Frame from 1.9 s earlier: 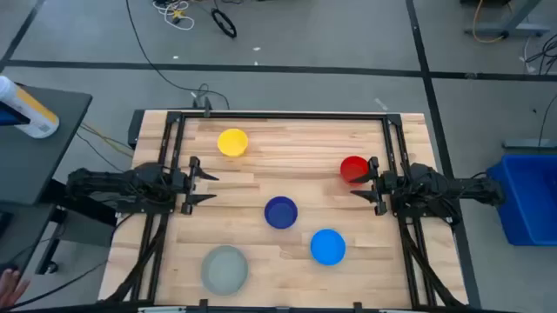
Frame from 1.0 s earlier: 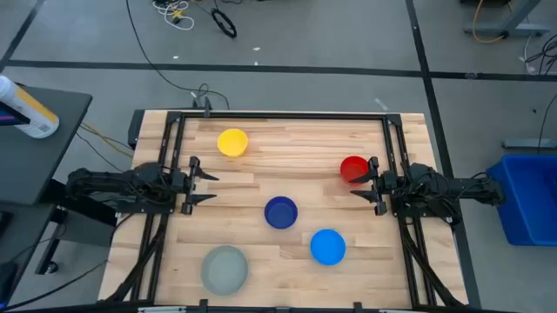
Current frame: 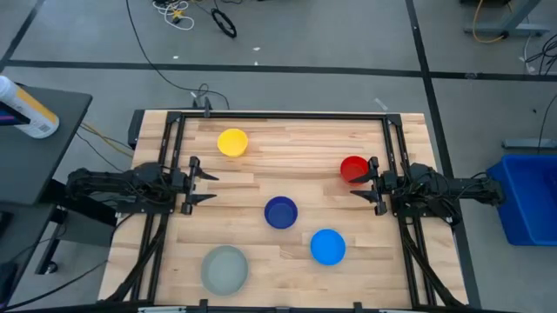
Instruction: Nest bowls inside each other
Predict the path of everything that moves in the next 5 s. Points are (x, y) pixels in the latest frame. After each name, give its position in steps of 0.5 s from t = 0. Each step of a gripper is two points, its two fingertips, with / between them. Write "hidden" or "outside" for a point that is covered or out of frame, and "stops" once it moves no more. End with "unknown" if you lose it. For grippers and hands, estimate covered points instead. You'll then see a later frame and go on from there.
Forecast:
dark blue bowl: (281, 212) (281, 212) (281, 212) (281, 212) (281, 212) (281, 212) (281, 213) (278, 219) (276, 225) (248, 244) (231, 260)
robot's right gripper: (350, 191)/(348, 182) (351, 179)/(351, 169) (348, 175)/(349, 168) (326, 194)/(327, 186) (291, 215)/(291, 207) (290, 203)/(291, 195) (290, 201)/(292, 193) (288, 207)/(289, 201) (275, 210)/(275, 210) (244, 228)/(244, 228) (227, 243)/(227, 243)

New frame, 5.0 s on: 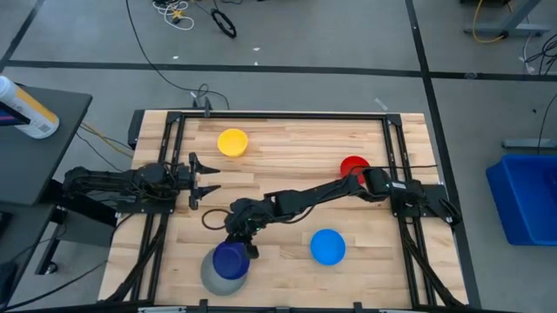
robot's left gripper: (220, 172)/(221, 186) (220, 172)/(221, 186) (220, 169)/(222, 183) (220, 160)/(225, 172) (225, 155)/(231, 166) (227, 154)/(233, 165) (227, 155)/(232, 166) (225, 158)/(230, 169) (231, 150)/(237, 161) (238, 151)/(243, 160) (239, 156)/(239, 156)
robot's right gripper: (227, 243)/(227, 243) (229, 250)/(229, 246) (234, 247)/(232, 236) (245, 220)/(243, 208) (312, 206)/(309, 196) (341, 170)/(342, 166) (346, 167)/(348, 163) (351, 168)/(353, 164) (351, 169)/(353, 165) (350, 174)/(351, 170) (349, 176)/(350, 171)

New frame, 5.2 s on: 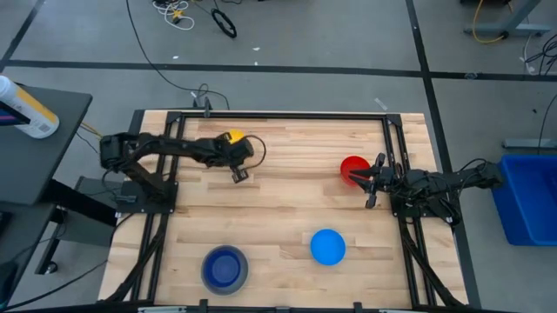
yellow bowl: (232, 143) (220, 183) (217, 225) (220, 251) (220, 260) (222, 263) (223, 267) stops
robot's left gripper: (240, 158)/(240, 158) (223, 201)/(223, 201) (214, 240)/(214, 240) (222, 274)/(222, 274) (220, 282)/(220, 282) (220, 280)/(220, 280) (224, 282)/(222, 289) (225, 263)/(223, 283) (211, 210)/(213, 229) (204, 192)/(207, 210) (191, 228)/(181, 246)
robot's right gripper: (348, 176)/(349, 172) (347, 177)/(348, 173) (347, 177)/(348, 173) (346, 178)/(347, 174) (345, 178)/(347, 175) (345, 179)/(347, 175) (345, 179)/(347, 175) (345, 179)/(347, 175) (343, 199)/(342, 195) (329, 202)/(328, 197) (323, 208)/(321, 203)

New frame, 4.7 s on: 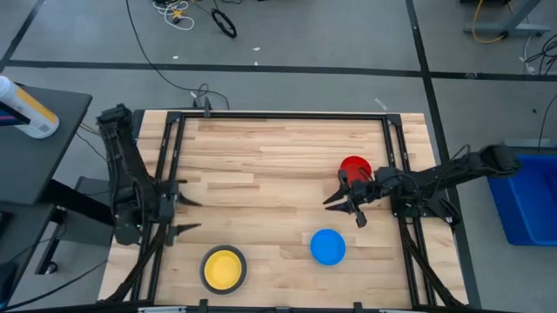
red bowl: (355, 170) (355, 170) (355, 170) (355, 170) (355, 170) (355, 170) (354, 170) (338, 176) (311, 186) (288, 201) (269, 225)
robot's left gripper: (203, 206)/(201, 224) (188, 230)/(176, 247) (209, 216)/(198, 232) (218, 197)/(209, 212) stops
robot's right gripper: (325, 208)/(323, 203) (325, 211)/(323, 206) (323, 205)/(321, 200) (322, 192)/(322, 188) (326, 193)/(327, 190) (334, 189)/(338, 179) (346, 188)/(351, 178) (343, 190)/(348, 182) (321, 193)/(321, 193) (270, 224)/(270, 224) (230, 272)/(230, 272)

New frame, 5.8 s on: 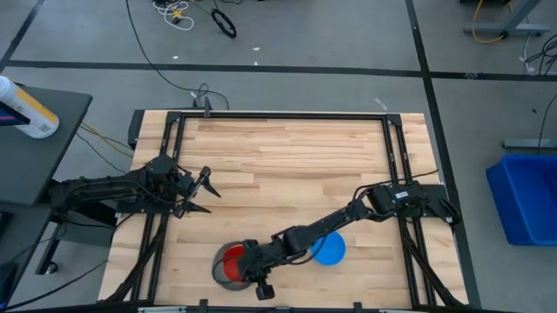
red bowl: (240, 263) (253, 248) (266, 233) (272, 225) (269, 224) (269, 223) (270, 223) (270, 223) (270, 223) hidden hidden
light blue bowl: (327, 247) (327, 247) (327, 247) (327, 247) (327, 247) (327, 247) (327, 247) (327, 247) (324, 255) (305, 245) (286, 236)
large gray bowl: (235, 266) (250, 251) (264, 235) (272, 227) stops
robot's right gripper: (243, 281)/(243, 281) (262, 260)/(262, 259) (280, 240)/(280, 240) (266, 248)/(267, 234) (270, 240)/(271, 225) (286, 232)/(289, 217) (313, 242)/(318, 228) (333, 241)/(338, 230) (326, 240)/(326, 240) (298, 223)/(298, 222) (278, 206)/(278, 206)

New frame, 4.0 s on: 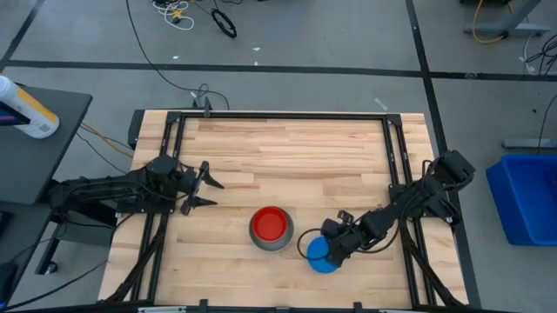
light blue bowl: (324, 255) (305, 245) (286, 236) (271, 228) stops
robot's left gripper: (224, 189)/(217, 204) (223, 190)/(217, 205) (223, 190)/(217, 205) (223, 190)/(217, 205) (223, 191)/(216, 205) (223, 191)/(216, 205) (219, 202)/(208, 216) (225, 179)/(222, 194) (217, 198)/(207, 213) (214, 189)/(206, 204) (215, 189)/(206, 205)
robot's right gripper: (326, 240)/(326, 240) (298, 223)/(298, 222) (278, 206)/(278, 206) (274, 216)/(274, 216) (271, 215)/(273, 208) (270, 202)/(274, 188) (273, 184)/(275, 172) (314, 189)/(315, 181) (329, 217)/(325, 207) (331, 224)/(327, 214) (332, 192)/(330, 182)

